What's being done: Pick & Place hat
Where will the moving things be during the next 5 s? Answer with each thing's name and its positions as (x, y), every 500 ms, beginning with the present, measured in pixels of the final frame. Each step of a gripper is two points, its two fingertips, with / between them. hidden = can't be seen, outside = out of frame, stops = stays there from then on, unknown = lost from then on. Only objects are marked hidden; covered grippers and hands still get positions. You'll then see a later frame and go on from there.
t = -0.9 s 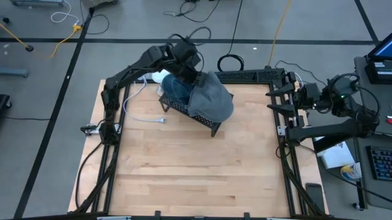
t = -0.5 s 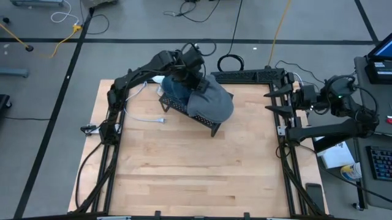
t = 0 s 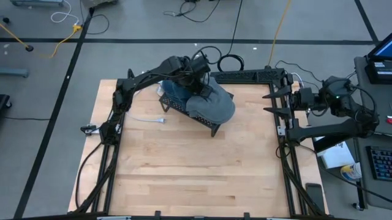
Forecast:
robot's left gripper: (199, 92)/(199, 92) (195, 88)/(201, 90) (194, 83)/(203, 87) (181, 68)/(191, 77) (163, 62)/(169, 76) (143, 73)/(147, 88) (140, 87)/(143, 101) (143, 101)/(146, 112) (147, 109)/(150, 120) (147, 110)/(150, 121) (152, 113)/(154, 124)
robot's right gripper: (263, 109)/(261, 99) (262, 109)/(261, 99) (262, 109)/(261, 99) (257, 99)/(258, 90) (244, 107)/(244, 99) (235, 116)/(235, 108) (233, 121)/(233, 114) (234, 127)/(234, 120) (237, 129)/(237, 123) (238, 128)/(238, 121) (239, 124)/(239, 118)

